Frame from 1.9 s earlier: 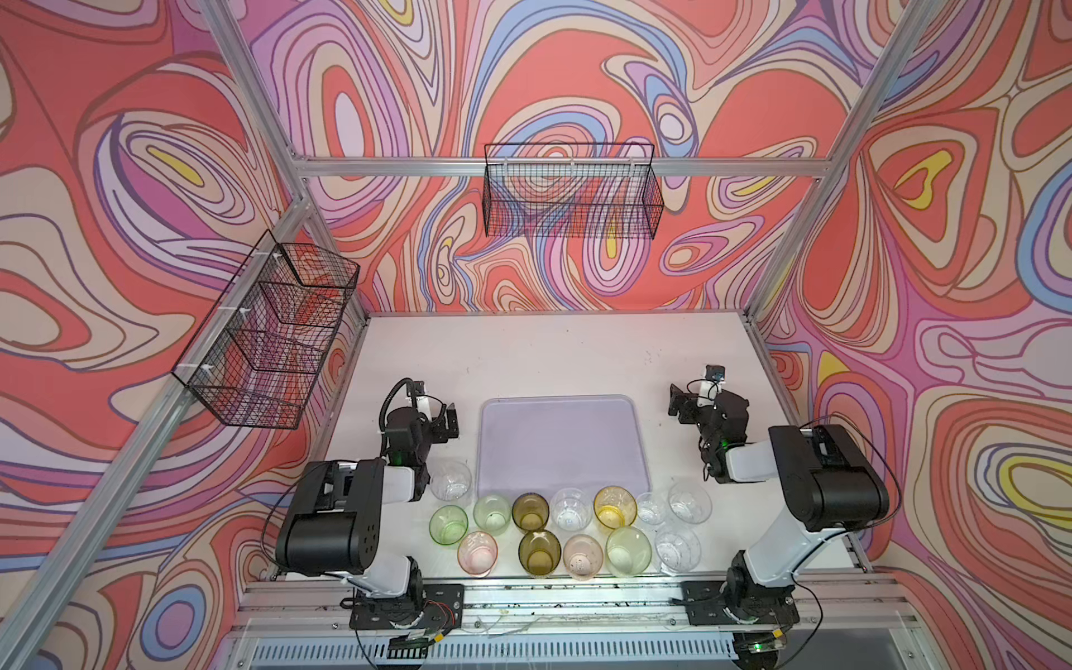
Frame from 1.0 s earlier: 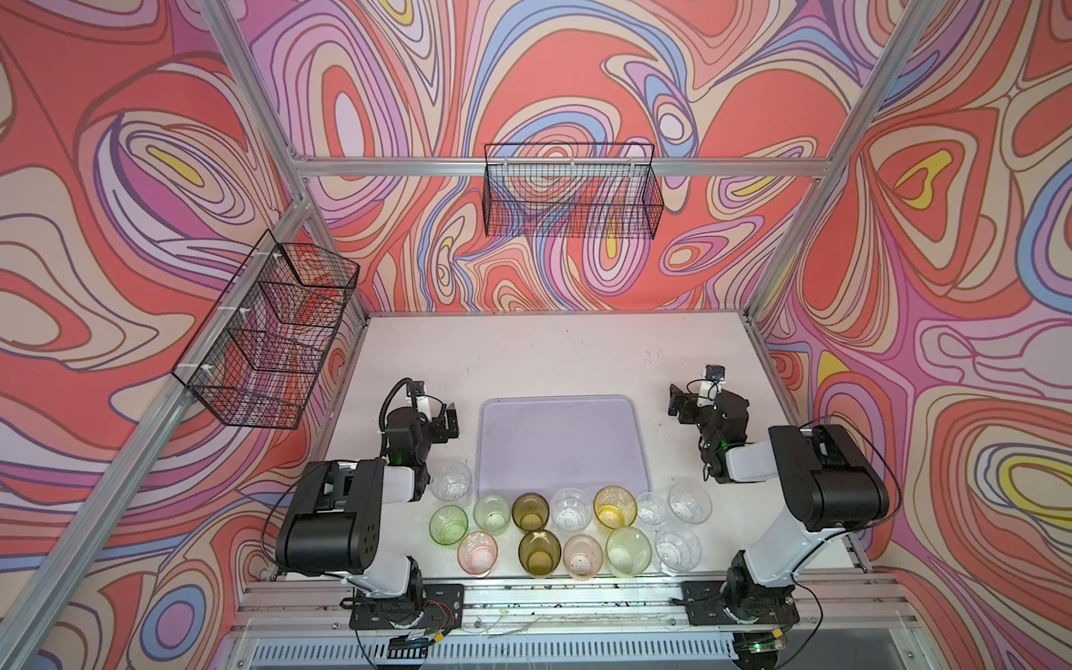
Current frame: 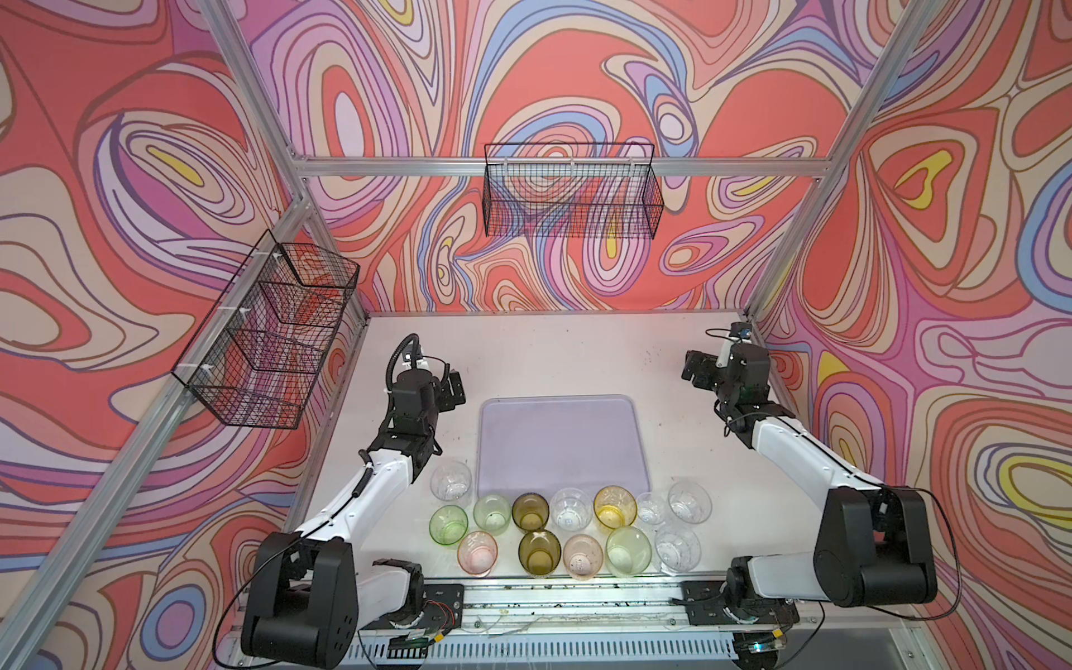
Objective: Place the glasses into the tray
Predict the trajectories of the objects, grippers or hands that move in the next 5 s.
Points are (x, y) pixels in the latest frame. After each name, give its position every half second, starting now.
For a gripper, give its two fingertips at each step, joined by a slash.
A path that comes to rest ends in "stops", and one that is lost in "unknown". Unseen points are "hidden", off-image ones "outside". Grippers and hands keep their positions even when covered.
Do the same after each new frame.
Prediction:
large clear glass: (688, 501) (688, 501) (688, 501) (688, 501) (688, 502) (689, 502) (690, 501) (692, 501) (685, 474) (678, 448) (665, 423)
robot's left gripper: (411, 380)/(453, 373) (430, 355)/(474, 349) (451, 359)/(494, 361) (456, 366)/(497, 370) stops
robot's right gripper: (687, 354)/(725, 363) (673, 372)/(713, 383) (662, 409)/(705, 420) (668, 447)/(697, 456) (670, 478)/(686, 484) (666, 489)/(681, 495) (663, 489)/(674, 494) (669, 492)/(672, 493) (672, 485)/(672, 485) (662, 449)/(662, 449) (646, 416)/(646, 416)

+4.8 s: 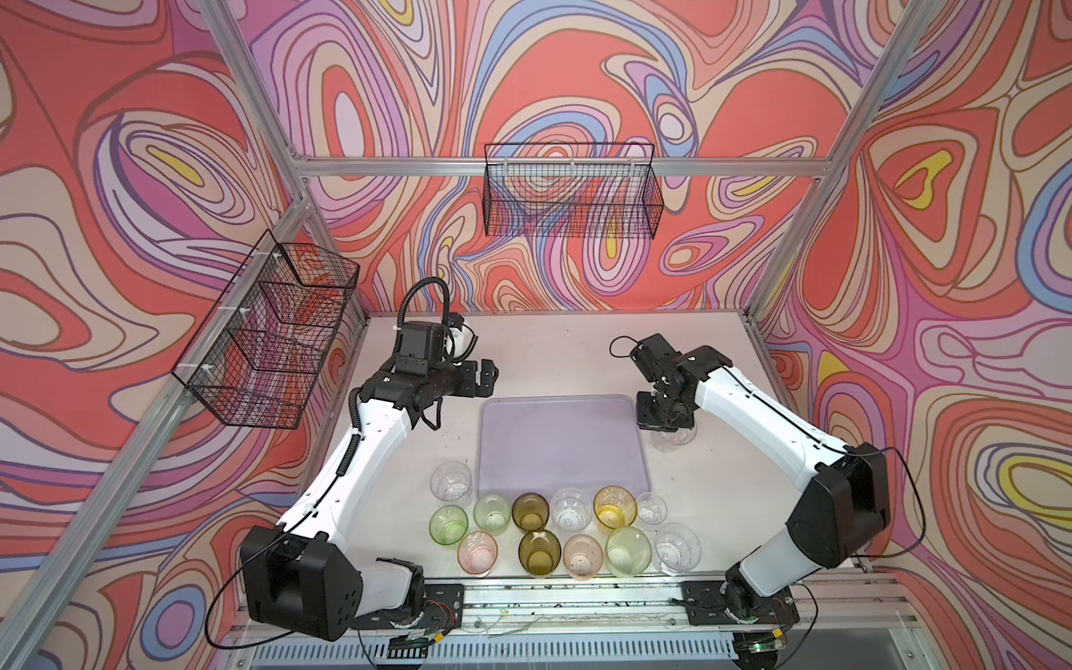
large clear glass: (673, 432) (653, 408) (637, 396) (628, 394) (625, 394) stops
robot's right gripper: (654, 427)/(654, 427) (634, 404)/(635, 404) (619, 393)/(619, 393) (611, 392)/(611, 392) (608, 397)/(608, 397) (607, 396)/(607, 396) (606, 398)/(607, 398) (603, 398)/(607, 398) (602, 378)/(608, 377) (615, 380)/(623, 379) (637, 399)/(648, 397)

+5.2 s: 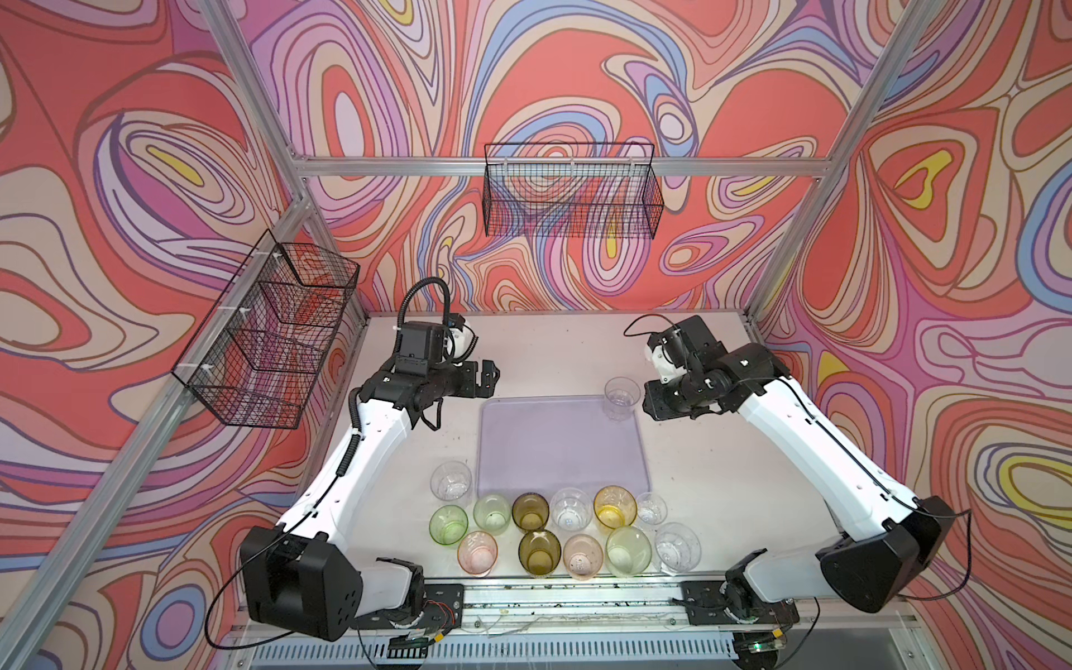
small clear glass: (650, 511) (650, 511) (650, 511) (650, 511) (650, 511) (652, 511) (652, 509) (653, 506) (655, 503) (659, 494) (658, 473)
robot's left gripper: (458, 371)/(498, 374) (459, 372)/(498, 375) (459, 373)/(498, 375) (462, 374)/(501, 377) (475, 378)/(511, 381) (479, 379)/(514, 381) stops
robot's right gripper: (644, 408)/(657, 406) (655, 439)/(670, 437) (660, 474)/(678, 473) (659, 497)/(675, 498) (656, 501)/(670, 502) (661, 508)/(672, 510) (660, 507)/(667, 508) (662, 506)/(666, 506) (668, 506)/(668, 506) (675, 495)/(675, 495) (675, 472)/(675, 472)

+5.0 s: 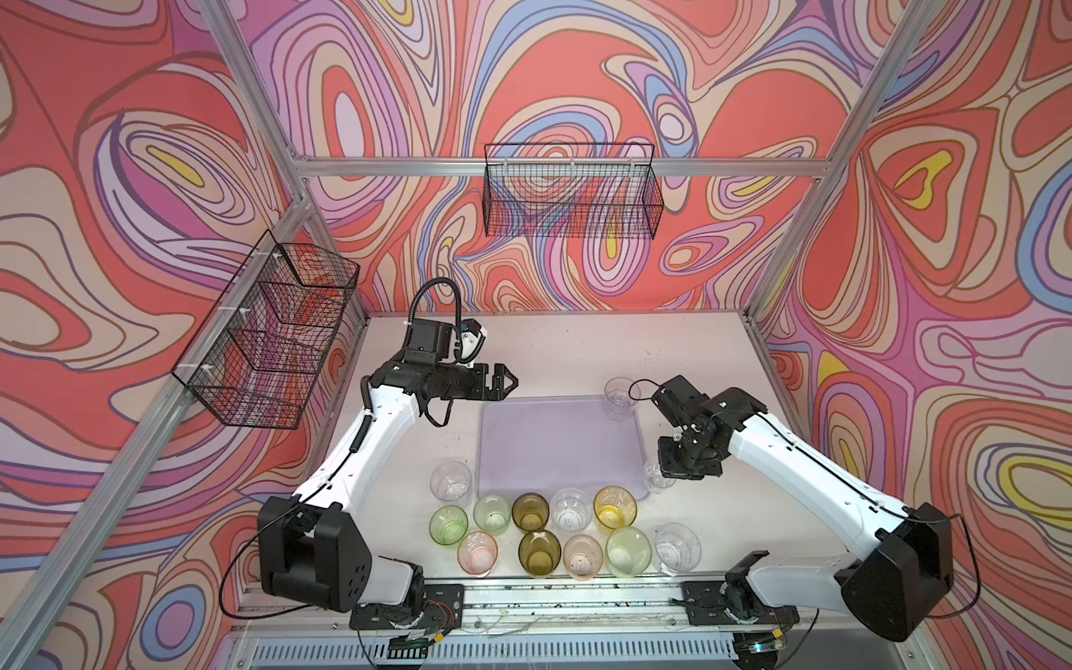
small clear glass: (658, 474) (649, 456) (640, 449) (631, 441) (626, 438) (626, 441) stops
robot's right gripper: (675, 474)/(675, 474) (662, 453)/(662, 453) (650, 438)/(650, 438) (642, 435)/(642, 435) (641, 434)/(641, 434) (641, 435)/(641, 435) (640, 438)/(643, 438) (637, 436)/(647, 436) (646, 431)/(658, 430) (665, 445)/(678, 445) (677, 476)/(694, 477)

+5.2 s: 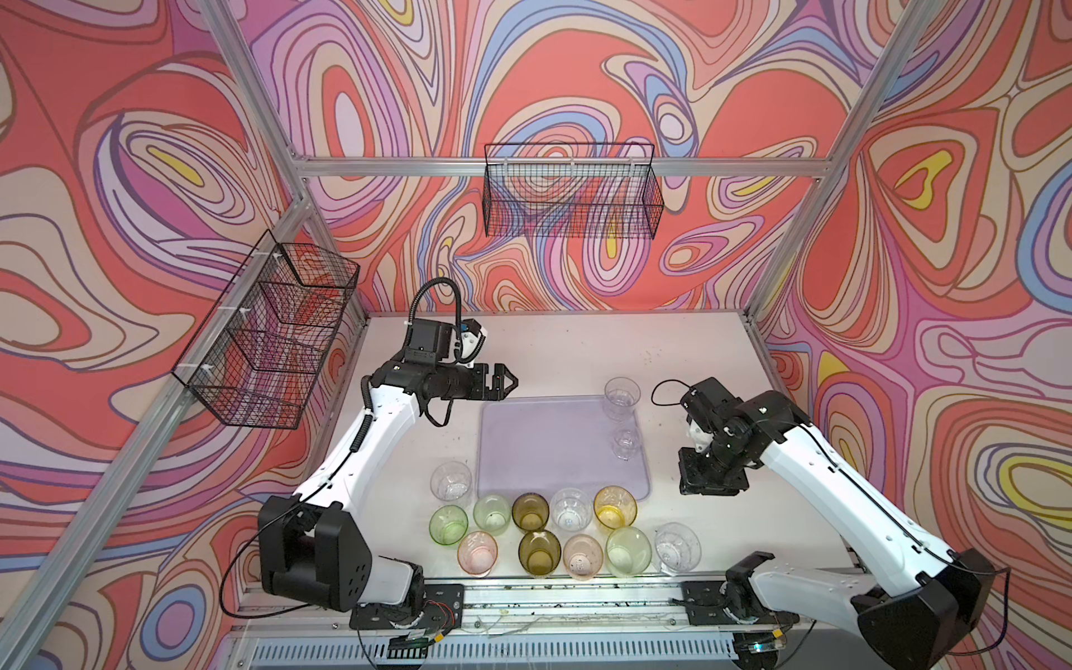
large clear glass: (677, 548) (677, 548) (677, 548) (677, 548) (677, 548) (677, 548) (677, 542) (677, 536) (677, 529) (667, 505) (658, 481)
robot's right gripper: (682, 490)/(700, 491) (690, 516)/(710, 519) (692, 529)/(712, 535) (691, 538)/(709, 545) (687, 543)/(704, 551) (686, 550)/(701, 557) (690, 552)/(697, 555) (694, 551)/(695, 552) (697, 540)/(697, 540) (694, 511)/(694, 511) (679, 486)/(679, 486)

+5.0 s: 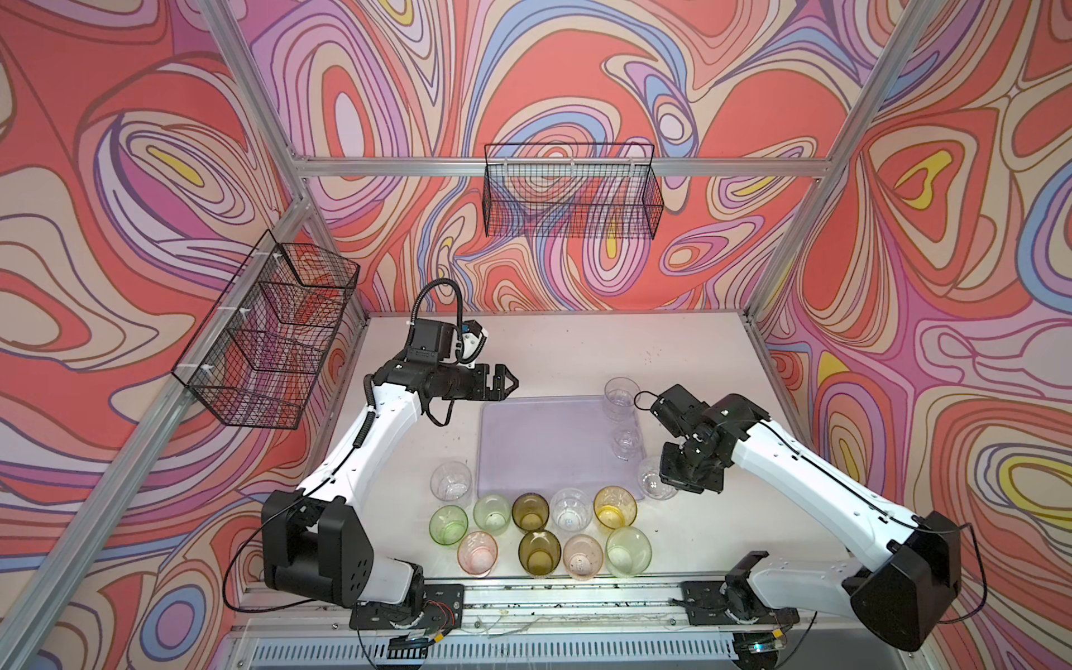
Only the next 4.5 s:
large clear glass: (658, 481) (645, 471) (635, 465) (635, 472) stops
robot's left gripper: (483, 384)/(517, 384) (483, 384)/(517, 384) (483, 384)/(517, 384) (483, 384)/(517, 384) (483, 384)/(517, 384) (483, 384)/(517, 384) (482, 384)/(516, 384) (482, 384)/(516, 384) (474, 381)/(510, 380) (458, 396)/(497, 393)
robot's right gripper: (679, 486)/(679, 486) (664, 475)/(664, 475) (655, 472)/(655, 472) (655, 478)/(655, 478) (654, 480)/(654, 480) (653, 479)/(654, 479) (651, 474)/(659, 476) (648, 448)/(662, 451) (645, 422)/(660, 424) (634, 405)/(653, 406)

